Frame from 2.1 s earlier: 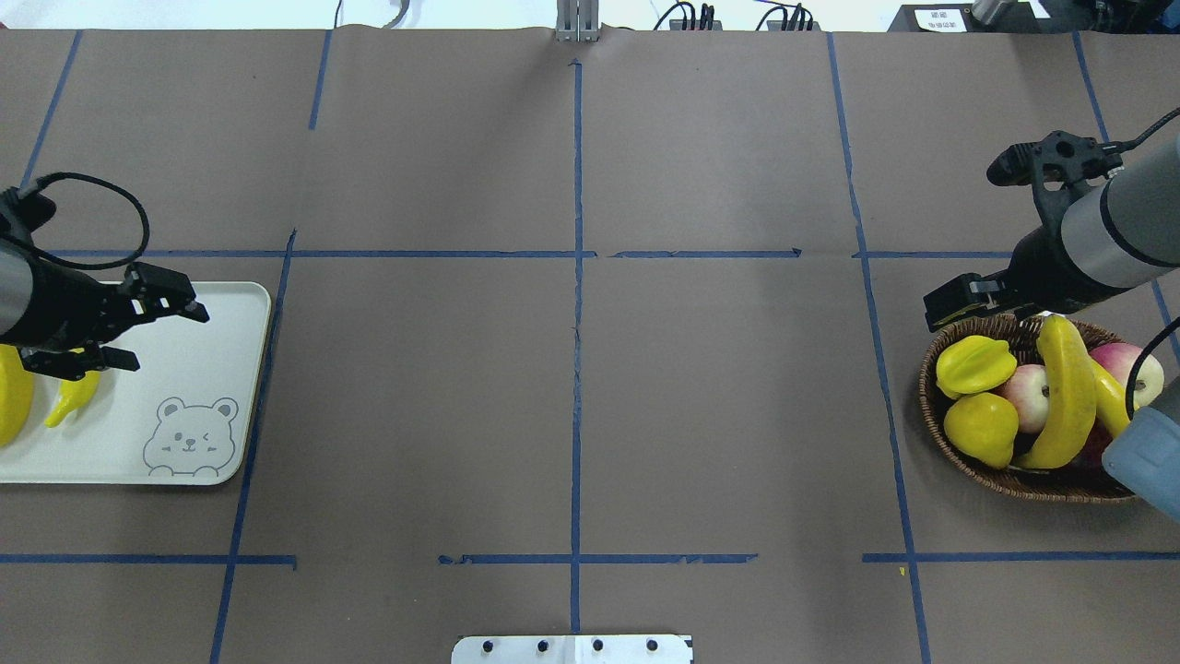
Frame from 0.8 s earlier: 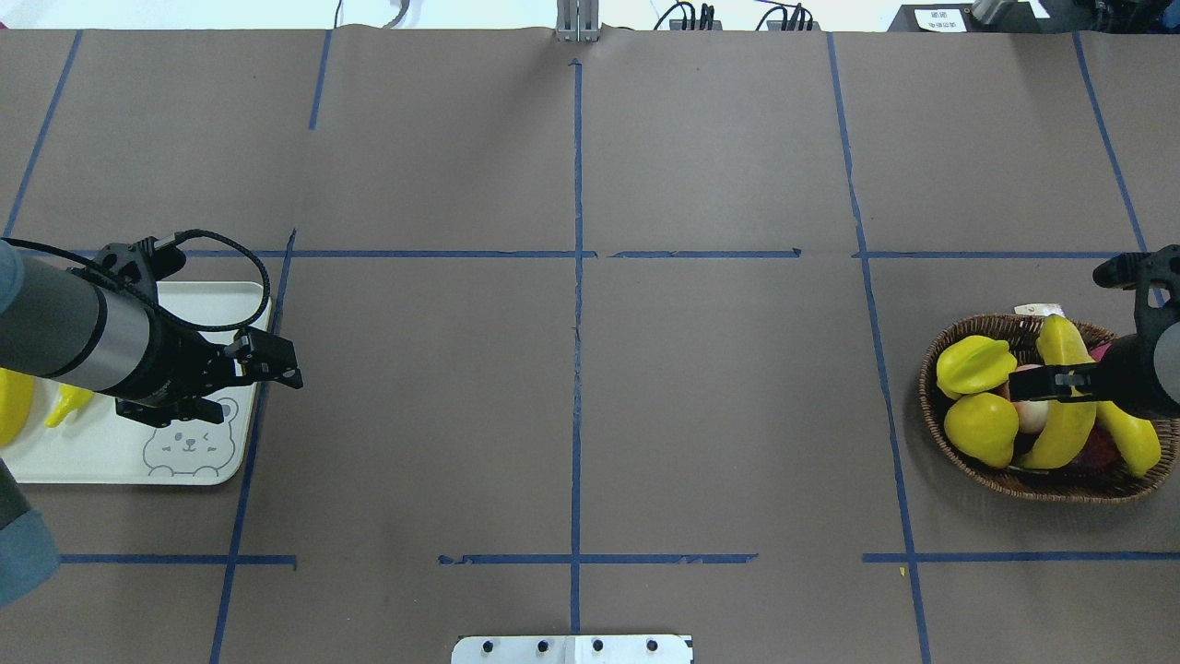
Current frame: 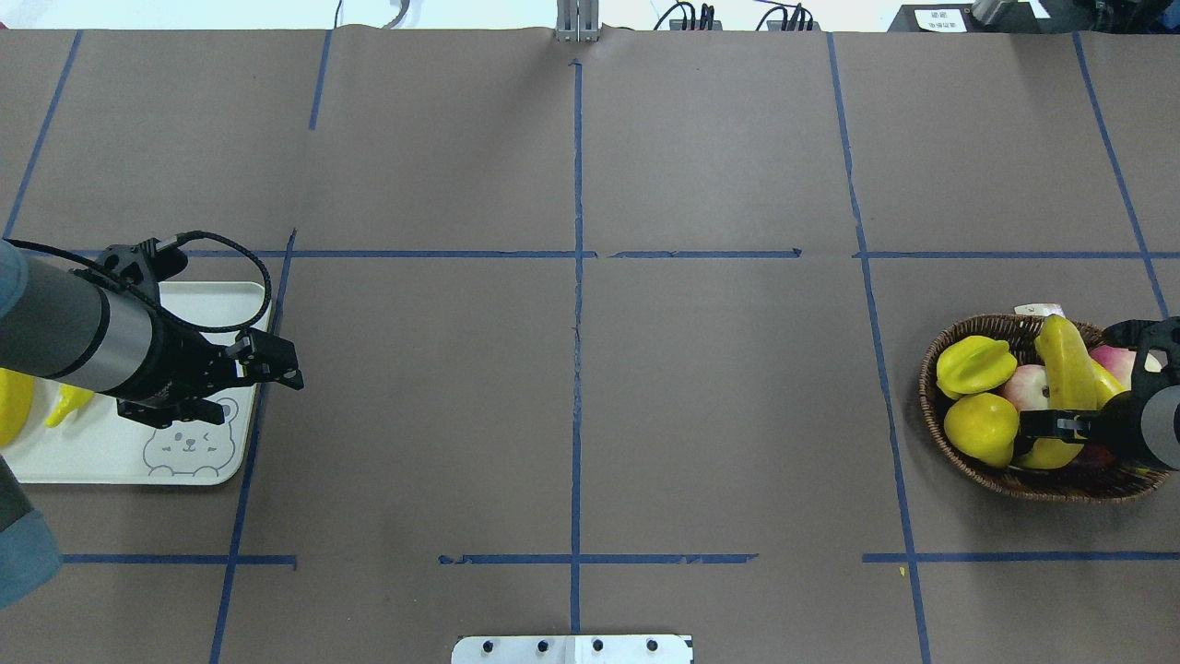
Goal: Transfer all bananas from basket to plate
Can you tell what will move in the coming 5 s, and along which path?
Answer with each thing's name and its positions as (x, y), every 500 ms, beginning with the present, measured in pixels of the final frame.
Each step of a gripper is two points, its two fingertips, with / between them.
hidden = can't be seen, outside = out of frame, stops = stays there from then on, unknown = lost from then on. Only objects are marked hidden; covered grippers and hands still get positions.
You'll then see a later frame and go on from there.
yellow banana: (1066, 393) (1062, 391) (1058, 390) (1056, 383) (1049, 367) (956, 328) (847, 321) (739, 342) (646, 384) (599, 404) (589, 409)
robot's left gripper: (226, 414)/(298, 382) (224, 414)/(297, 383) (224, 414)/(296, 383) (229, 414)/(302, 383) (279, 389)/(350, 358) (354, 375)/(423, 343) (387, 368)/(456, 333) (432, 364)/(501, 324) (464, 365)/(532, 322) (494, 359)/(560, 312) (515, 358)/(580, 312)
robot's right gripper: (1030, 425)/(1110, 431) (1029, 425)/(1085, 430) (1037, 425)/(1070, 427) (1031, 416)/(1064, 420) (1031, 397)/(1060, 404) (939, 358)/(964, 362) (823, 347)/(847, 352) (700, 384)/(726, 387) (624, 421)/(651, 422) (573, 444)/(601, 446) (550, 456)/(580, 457)

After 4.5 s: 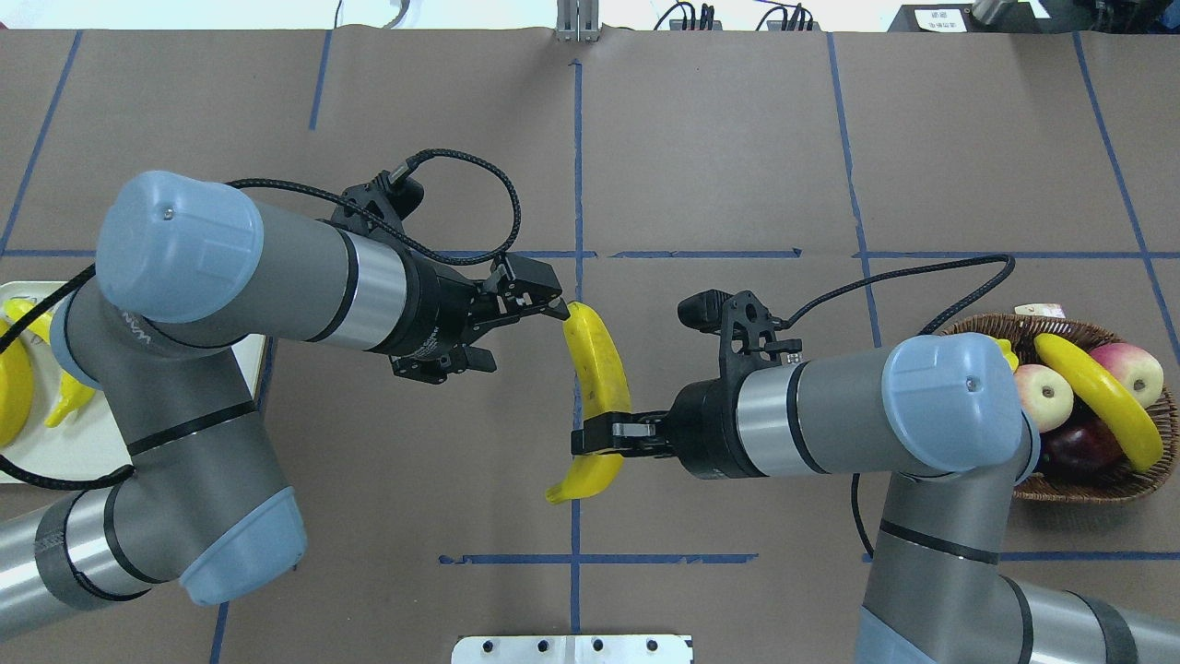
yellow banana: (599, 404) (590, 409) (581, 415) (573, 419) (571, 421) (568, 426) (560, 425) (511, 400) (459, 375) (388, 347) (274, 355)
robot's left gripper: (492, 360)/(558, 312) (514, 358)/(579, 311) (526, 375)/(585, 334) (537, 374)/(590, 337) (544, 375)/(589, 343) (554, 372)/(584, 352) (554, 371)/(579, 354) (536, 367)/(561, 350) (456, 330)/(480, 312) (361, 298)/(385, 281) (247, 307)/(275, 292)
robot's right gripper: (575, 444)/(603, 445) (551, 456)/(580, 457) (549, 457)/(578, 458) (547, 462)/(577, 463) (547, 463)/(576, 464) (542, 472)/(572, 472) (536, 471)/(573, 472) (531, 460)/(602, 464) (558, 463)/(635, 469) (620, 426)/(701, 440) (680, 403)/(763, 412)

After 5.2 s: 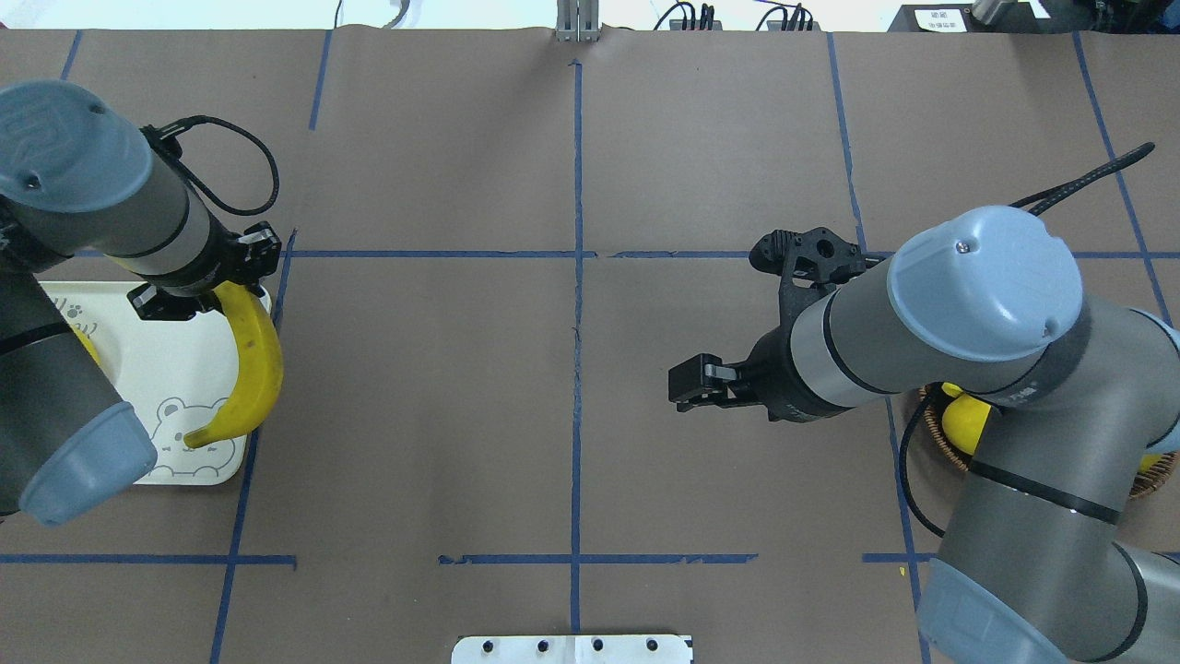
yellow banana: (251, 356) (201, 330) (162, 305) (119, 311) (119, 324) stops
robot's left gripper: (212, 309)/(241, 293) (165, 294)/(189, 274) (106, 266)/(125, 244) (77, 285)/(92, 262) (63, 302)/(81, 275) (57, 327)/(96, 268) (107, 293)/(147, 229) (226, 266)/(268, 203) (328, 367)/(381, 316) (363, 430)/(426, 395) (373, 435)/(441, 405)
robot's right gripper: (703, 394)/(787, 399) (779, 356)/(861, 355) (848, 342)/(928, 336) (852, 342)/(931, 336) (852, 342)/(932, 335) (861, 333)/(942, 327) (923, 323)/(1003, 312) (1027, 322)/(1103, 299) (1114, 348)/outside (1143, 357)/outside (1118, 373)/outside

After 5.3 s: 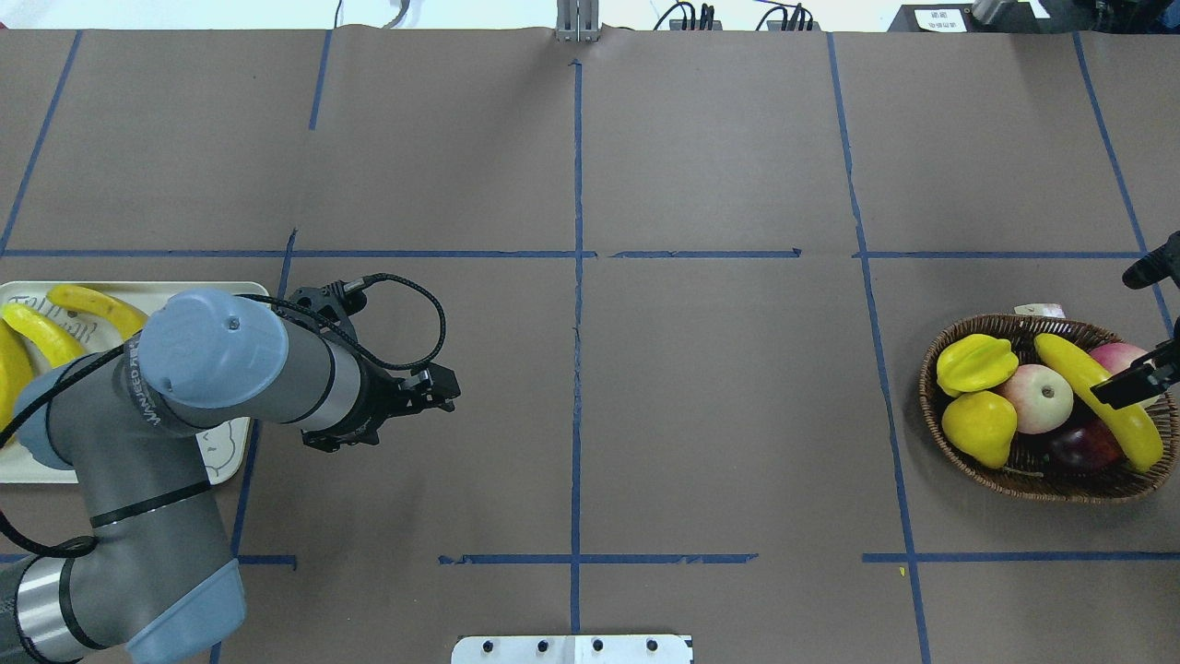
yellow banana: (1104, 397) (1104, 397) (1104, 397) (1104, 397) (1102, 395) (1101, 373) (1011, 344) (912, 329) (801, 349) (712, 373) (634, 405)
robot's left gripper: (376, 434)/(445, 404) (379, 434)/(448, 404) (379, 434)/(448, 404) (378, 434)/(447, 404) (379, 433)/(448, 403) (382, 433)/(452, 402) (389, 431)/(459, 400) (411, 423)/(482, 392) (441, 413)/(513, 381) (488, 393)/(557, 360) (516, 378)/(583, 342)
robot's right gripper: (1104, 391)/(1165, 352) (1107, 434)/(1163, 394) (1110, 440)/(1154, 407) (1114, 438)/(1140, 418) (1113, 433)/(1138, 413) (1112, 416)/(1137, 398) (1032, 371)/(1060, 360) (898, 362)/(924, 358) (780, 386)/(806, 386) (689, 407)/(714, 408) (608, 448)/(634, 448)

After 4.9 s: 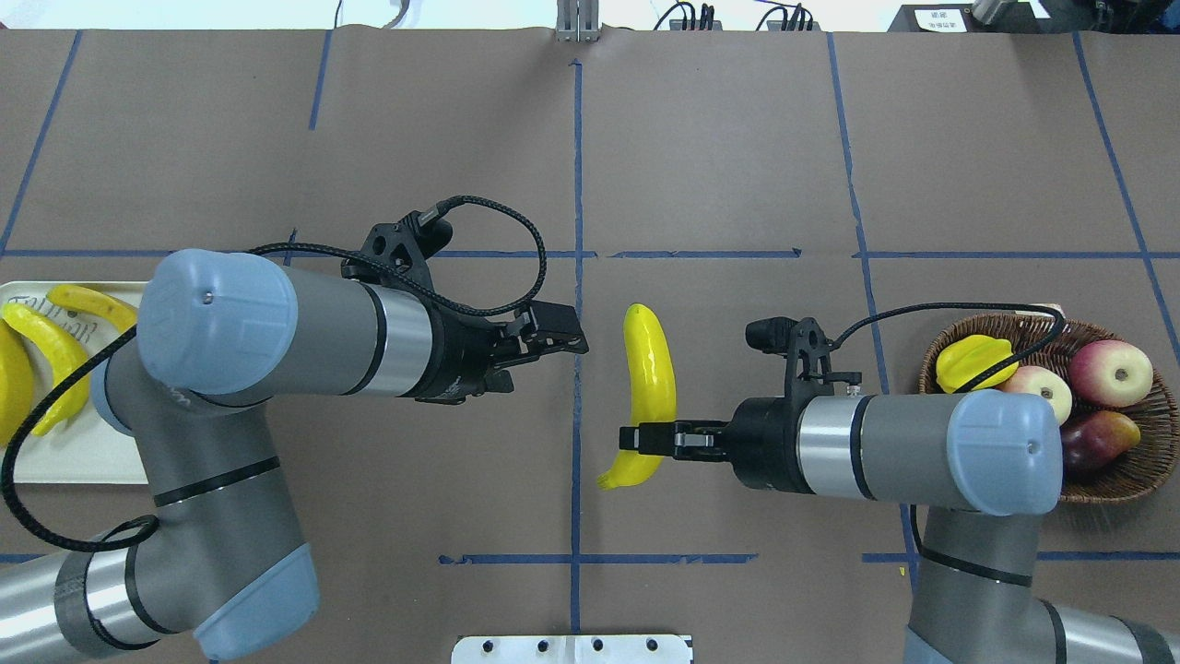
yellow banana: (645, 398) (598, 425) (581, 432) (579, 432) (580, 432) (581, 432) (579, 433) (576, 433) (570, 433) (536, 422) (459, 413)
robot's left gripper: (507, 382)/(575, 346) (540, 369)/(607, 332) (542, 371)/(608, 333) (551, 375)/(609, 339) (562, 378)/(610, 346) (570, 379)/(609, 354) (575, 377)/(603, 359) (571, 378)/(598, 361) (568, 377)/(595, 360) (537, 373)/(564, 356) (471, 352)/(498, 335)
robot's right gripper: (624, 437)/(649, 438) (573, 474)/(600, 473) (554, 478)/(582, 477) (551, 478)/(579, 477) (553, 477)/(580, 476) (554, 477)/(581, 476) (554, 477)/(581, 476) (545, 475)/(590, 474) (547, 473)/(609, 472) (568, 471)/(631, 471) (622, 456)/(693, 460)

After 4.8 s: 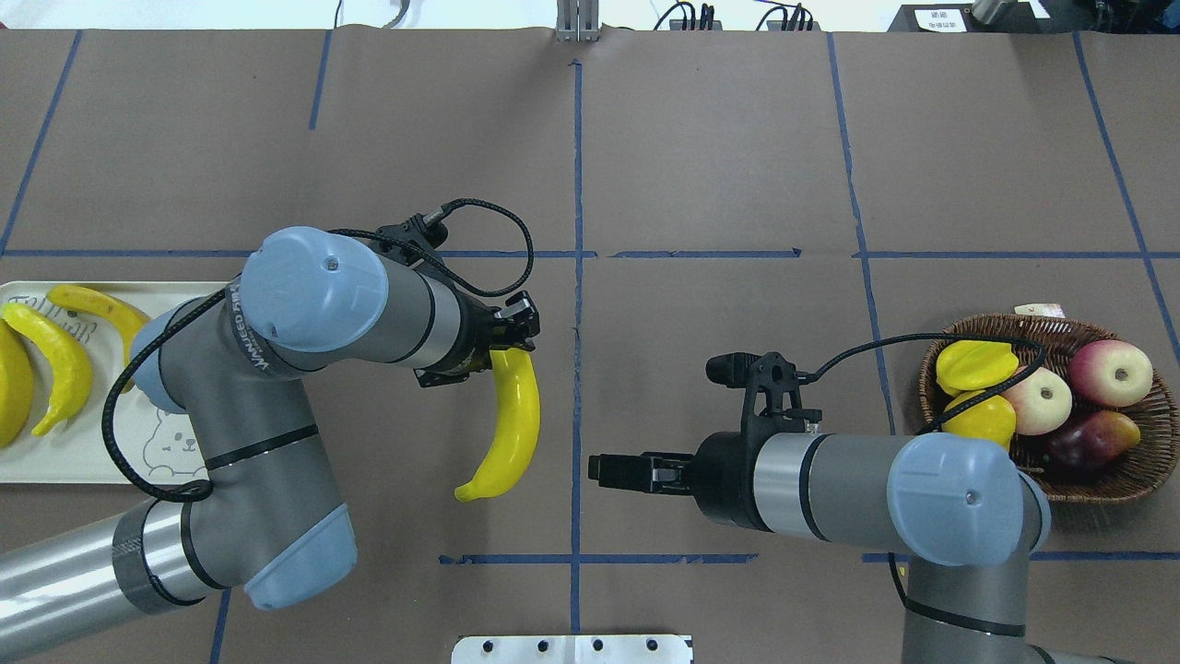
yellow banana: (509, 413) (409, 413) (315, 408) (233, 390) (207, 394) (189, 383) (172, 369) (169, 354) (175, 342) stops
robot's left gripper: (510, 366)/(537, 349) (422, 350)/(451, 334) (306, 352)/(337, 335) (212, 338)/(243, 319) (178, 344)/(208, 323) (174, 343)/(203, 324) (142, 325)/(169, 306) (132, 314)/(156, 294) (123, 295)/(149, 272) (61, 270)/(126, 231) outside/(11, 220)
robot's right gripper: (592, 467)/(657, 468) (662, 435)/(738, 441) (756, 381)/(835, 381) (858, 339)/(937, 326) (1013, 309)/(1085, 284) (1111, 302)/(1176, 272) (1127, 305)/outside (1128, 304)/outside (1128, 304)/outside (1132, 302)/outside (1173, 298)/outside

